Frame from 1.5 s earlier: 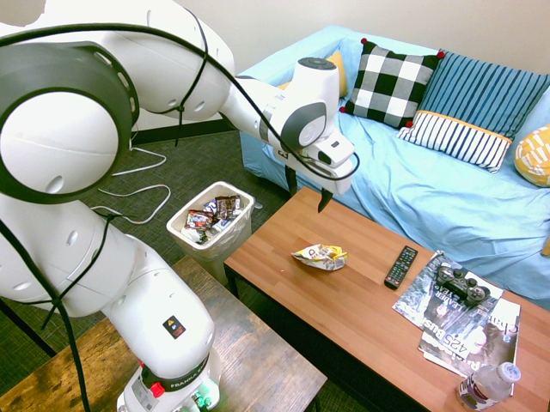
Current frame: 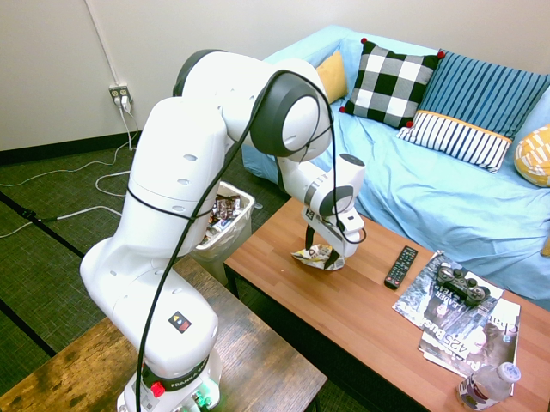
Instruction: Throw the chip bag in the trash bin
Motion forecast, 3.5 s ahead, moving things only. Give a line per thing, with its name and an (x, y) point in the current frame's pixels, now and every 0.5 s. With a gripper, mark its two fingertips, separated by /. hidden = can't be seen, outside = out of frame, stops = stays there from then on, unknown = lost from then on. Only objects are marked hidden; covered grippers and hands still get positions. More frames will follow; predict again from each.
crumpled yellow and white chip bag: (321, 257) (320, 257) (319, 257) (311, 251) (269, 223) (228, 195) (204, 187) (207, 212)
gripper: (326, 266)/(310, 249) (327, 271)/(312, 253) (324, 264)/(316, 254) (320, 257)/(318, 254) (280, 196)/(280, 196) (223, 171)/(223, 171) (202, 181)/(202, 181) (205, 180)/(201, 179)

